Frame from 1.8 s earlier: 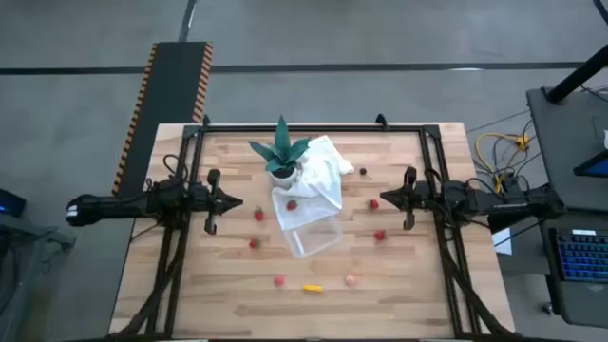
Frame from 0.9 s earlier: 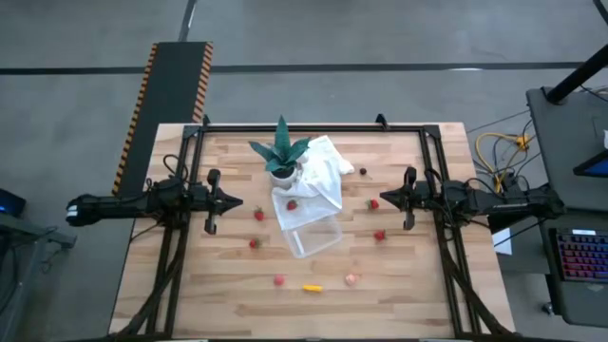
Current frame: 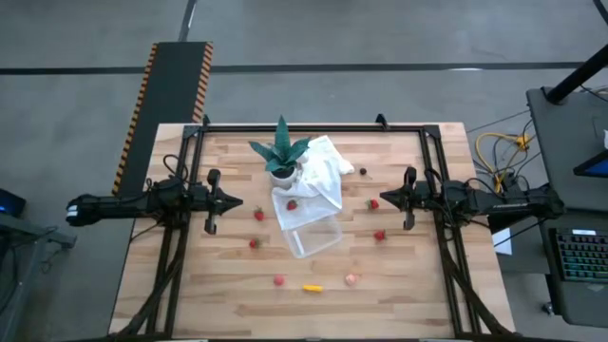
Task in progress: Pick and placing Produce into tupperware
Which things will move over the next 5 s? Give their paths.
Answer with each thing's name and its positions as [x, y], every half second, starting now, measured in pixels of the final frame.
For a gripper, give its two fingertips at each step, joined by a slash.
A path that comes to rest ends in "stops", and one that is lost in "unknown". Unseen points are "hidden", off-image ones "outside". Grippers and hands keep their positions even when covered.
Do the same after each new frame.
robot's right gripper: [380, 195]/[380, 195] [380, 195]/[380, 195] [380, 195]/[380, 195] [380, 195]/[380, 195] [380, 195]/[380, 195] [380, 194]/[380, 194] [380, 194]/[380, 194] [381, 191]/[381, 191] [382, 178]/[383, 176] [380, 170]/[385, 163] [375, 173]/[380, 168]

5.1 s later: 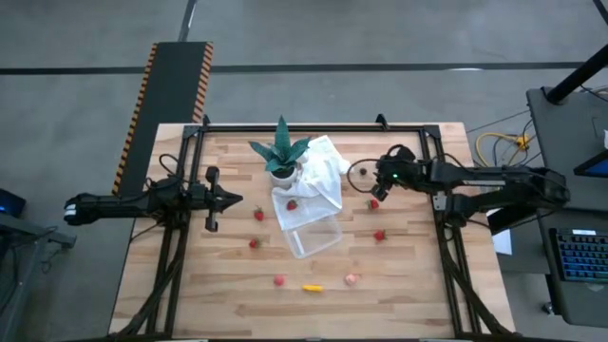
robot's right gripper: [374, 174]/[378, 168] [368, 178]/[371, 173] stops

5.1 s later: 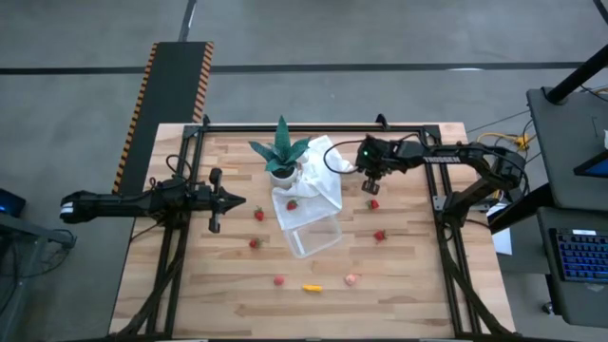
dark blackberry: [359, 169] [348, 167] [333, 180] [321, 200] [316, 212] [315, 219] [315, 223] [316, 223] [322, 221] stops
robot's right gripper: [366, 172]/[366, 172] [358, 167]/[358, 167] [340, 185]/[340, 185] [327, 202]/[327, 202] [322, 215]/[322, 215] [322, 219]/[322, 219] [322, 222]/[322, 222] [323, 222]/[323, 222] [321, 224]/[321, 219] [325, 222]/[324, 215] [346, 200]/[346, 193]

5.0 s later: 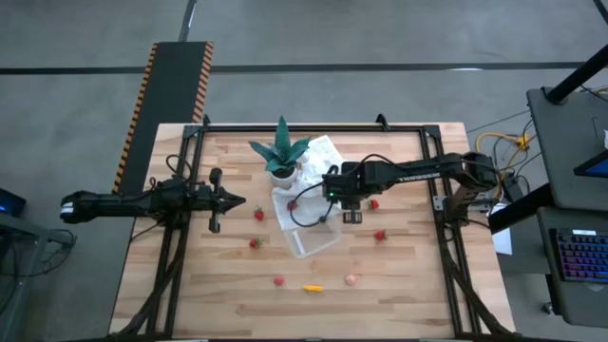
robot's right gripper: [346, 200]/[346, 193] [361, 191]/[362, 184] [366, 198]/[368, 192] [366, 204]/[367, 197] [366, 207]/[367, 201] [366, 206]/[367, 199] [369, 207]/[369, 201] [368, 207]/[368, 201] [369, 206]/[369, 200] [369, 201]/[369, 201] [354, 196]/[354, 196]

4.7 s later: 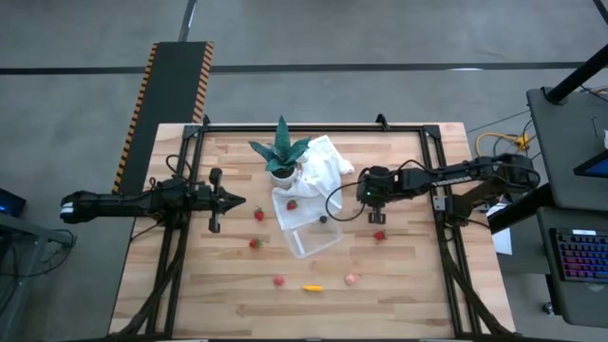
red strawberry: hidden hidden [327, 212] [319, 221] [320, 222] [321, 223] [321, 223] [318, 224] stops
robot's right gripper: [366, 199]/[366, 199] [343, 197]/[343, 197] [322, 217]/[322, 217] [317, 223]/[317, 223] [318, 223]/[318, 223] [320, 224]/[320, 224] [320, 224]/[320, 224] [318, 226]/[317, 220] [338, 213]/[338, 207] [381, 211]/[381, 206] [390, 226]/[390, 223]

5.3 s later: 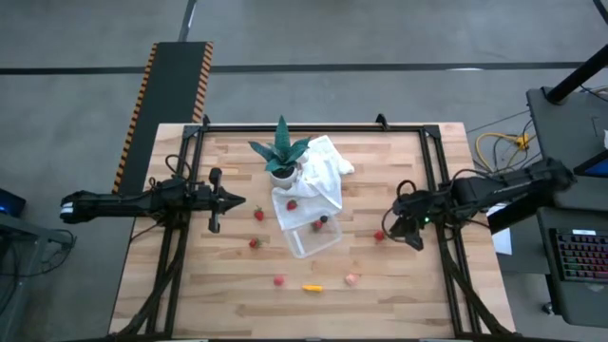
red strawberry: [380, 235] [380, 235] [380, 235] [380, 235] [380, 235] [380, 235] [380, 235] [380, 234] [374, 231] [351, 218] [334, 217]
robot's right gripper: [391, 236]/[391, 232] [396, 228]/[397, 223] [394, 240]/[395, 233] [389, 240]/[391, 229] [388, 238]/[391, 229] [387, 238]/[389, 230] [386, 238]/[388, 232] [387, 236]/[388, 235] [383, 233]/[383, 233] [358, 218]/[358, 218] [339, 219]/[339, 219]

